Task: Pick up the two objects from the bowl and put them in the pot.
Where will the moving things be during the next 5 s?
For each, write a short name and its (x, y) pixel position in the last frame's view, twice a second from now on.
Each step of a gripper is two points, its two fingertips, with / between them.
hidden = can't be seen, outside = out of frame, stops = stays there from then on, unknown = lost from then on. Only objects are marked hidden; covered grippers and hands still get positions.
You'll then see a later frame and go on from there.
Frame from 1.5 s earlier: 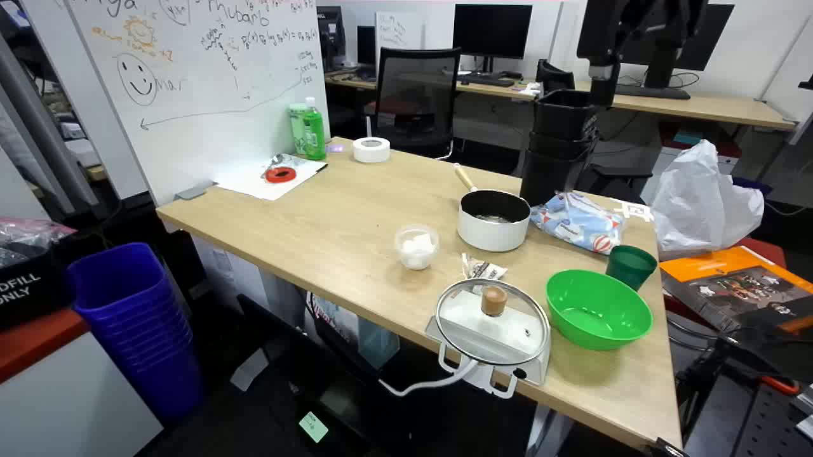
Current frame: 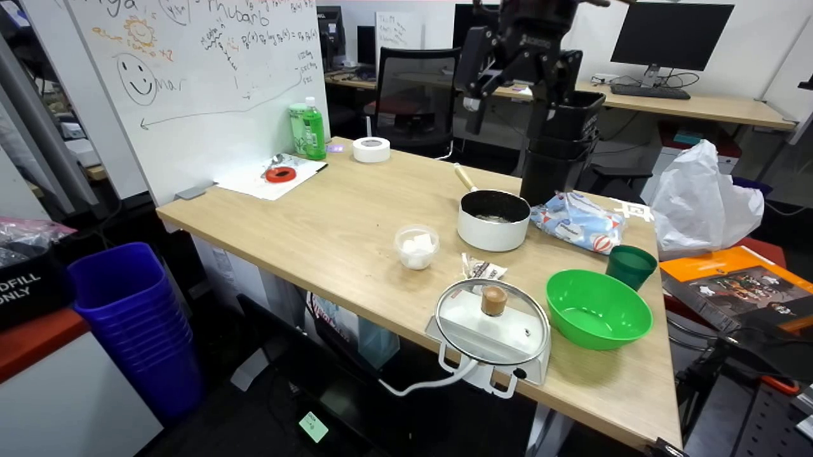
gripper: (530, 137)/(475, 133) (480, 167)/(426, 163) (479, 166)/(424, 161) (467, 177)/(414, 168) (445, 214)/(400, 200) (447, 228)/(407, 213) (441, 238)/(402, 223) (441, 240)/(406, 227) (431, 237)/(412, 230) (428, 241)/(408, 234) (426, 241)/(406, 234)

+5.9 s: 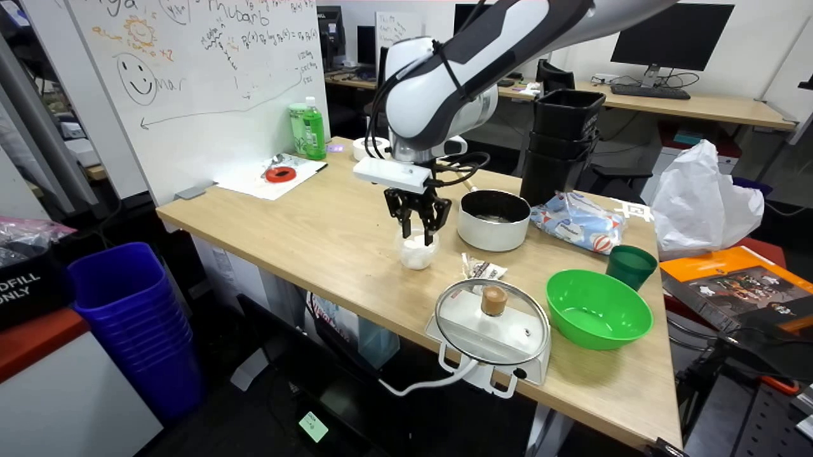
white marshmallow: (423, 241) (423, 241) (423, 241) (424, 241) (426, 241) (427, 239) (425, 231) (421, 207) (439, 175) (466, 171) (492, 173)
white marshmallow: (420, 250) (420, 250) (420, 250) (421, 250) (421, 249) (422, 248) (421, 241) (416, 218) (432, 185) (458, 180) (482, 181)
gripper: (428, 243)/(407, 236) (430, 245)/(409, 239) (431, 248)/(411, 242) (423, 243)/(416, 241) (420, 242)/(420, 242) (418, 239)/(418, 239) (416, 230)/(416, 230) (412, 208)/(412, 208) (428, 172)/(428, 172) (470, 167)/(470, 167) (484, 169)/(484, 169)

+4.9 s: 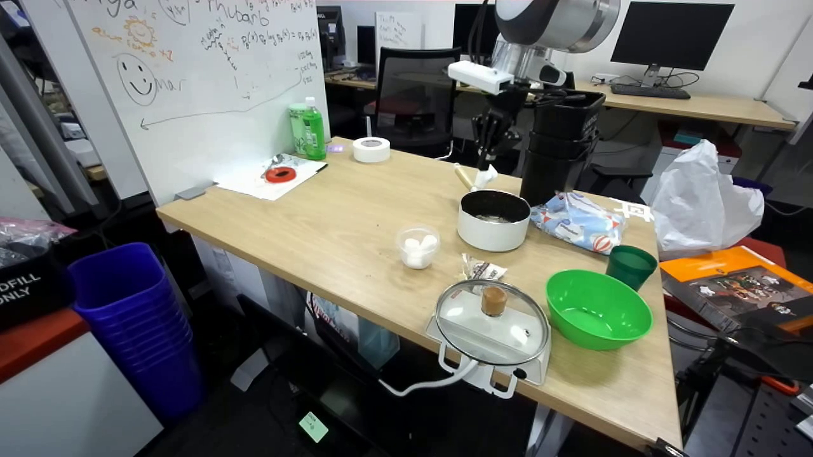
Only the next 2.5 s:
white marshmallow: (490, 173) (499, 179) (502, 197) (499, 205) (497, 214) (494, 222)
white marshmallow: (481, 180) (489, 185) (492, 203) (488, 209) (485, 215) (481, 221)
gripper: (483, 169)/(483, 169) (492, 175)/(492, 175) (494, 193)/(494, 193) (489, 196)/(487, 196) (493, 196)/(481, 187) (487, 193)/(462, 178)

